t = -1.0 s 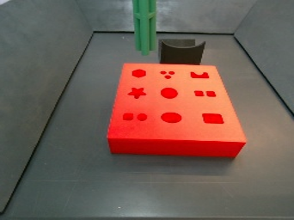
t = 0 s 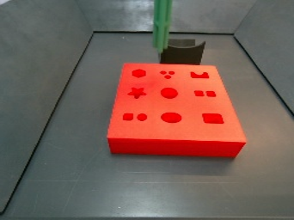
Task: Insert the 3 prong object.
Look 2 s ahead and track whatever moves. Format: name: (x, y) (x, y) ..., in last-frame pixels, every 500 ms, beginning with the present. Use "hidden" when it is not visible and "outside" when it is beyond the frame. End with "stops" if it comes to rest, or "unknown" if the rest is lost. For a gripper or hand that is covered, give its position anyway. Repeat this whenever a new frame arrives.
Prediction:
green three-prong peg: (162, 22) (167, 27) (171, 33) (173, 35) (172, 36)

